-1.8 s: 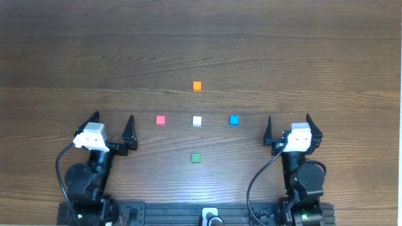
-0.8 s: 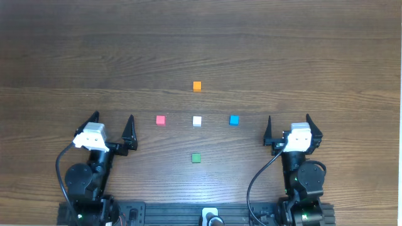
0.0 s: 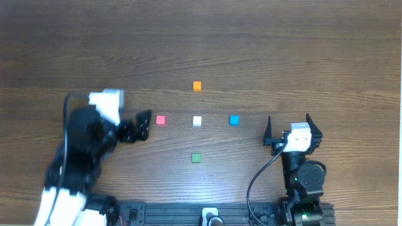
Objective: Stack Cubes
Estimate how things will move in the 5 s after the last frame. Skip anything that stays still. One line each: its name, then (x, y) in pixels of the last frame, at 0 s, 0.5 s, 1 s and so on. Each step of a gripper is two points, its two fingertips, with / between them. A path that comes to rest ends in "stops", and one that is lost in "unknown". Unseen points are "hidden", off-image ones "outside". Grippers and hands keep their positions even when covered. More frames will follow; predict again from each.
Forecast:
robot's left gripper: (122, 108)/(151, 111) (152, 117)/(179, 116) (151, 119)/(177, 117) (149, 121)/(175, 119) (152, 121)/(175, 120) (152, 121)/(173, 121) (156, 121)/(168, 121) (158, 121)/(165, 121) (167, 117)/(173, 117) (193, 116)/(199, 116) (197, 118)/(203, 118)

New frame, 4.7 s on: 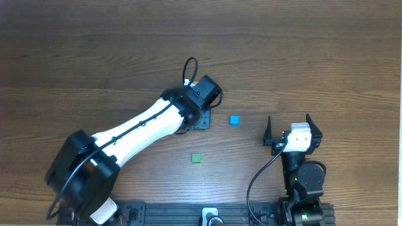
robot's left gripper: (194, 120)/(200, 121) (197, 118)/(203, 118) (196, 119)/(203, 119) (195, 119)/(201, 120) (195, 120)/(201, 120) (193, 120)/(203, 120) (192, 102)/(214, 100) (189, 83)/(209, 81) (188, 85)/(205, 84) (191, 86)/(205, 86) (195, 87)/(202, 86)

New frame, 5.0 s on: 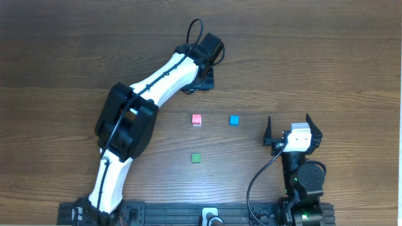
robot's left gripper: (195, 87)/(202, 86) (196, 88)/(201, 87) (200, 86)/(207, 86) (189, 120)/(196, 120) (198, 115)/(205, 114) (193, 113)/(200, 112) stops

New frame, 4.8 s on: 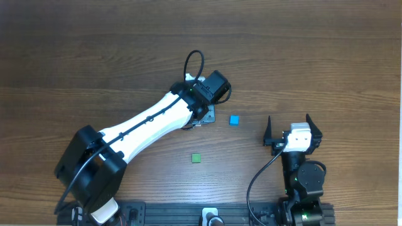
robot's left gripper: (195, 115)/(201, 114) (195, 115)/(201, 115) (195, 116)/(201, 116) (189, 117)/(207, 117) (181, 100)/(209, 96) (124, 64)/(153, 51) (67, 60)/(103, 45) (68, 99)/(104, 95) (90, 105)/(124, 108) (95, 110)/(128, 114) (97, 113)/(130, 116)

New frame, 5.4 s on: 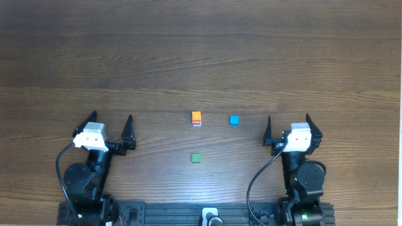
robot's right gripper: (271, 118)/(305, 116) (271, 117)/(305, 115) (269, 116)/(303, 115) (263, 99)/(298, 99) (212, 114)/(244, 110) (194, 140)/(226, 137) (186, 151)/(218, 150) (181, 157)/(212, 156) (181, 161)/(211, 159) stops

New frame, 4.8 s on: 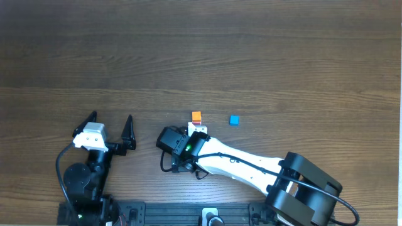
robot's right gripper: (182, 163)/(211, 162) (184, 161)/(211, 160) (185, 159)/(211, 158) (186, 158)/(211, 157) (186, 158)/(210, 157) (190, 158)/(206, 157) (193, 157)/(203, 157) (195, 157)/(201, 157) (195, 158)/(200, 158) (196, 160)/(201, 159) (199, 160)/(204, 160)

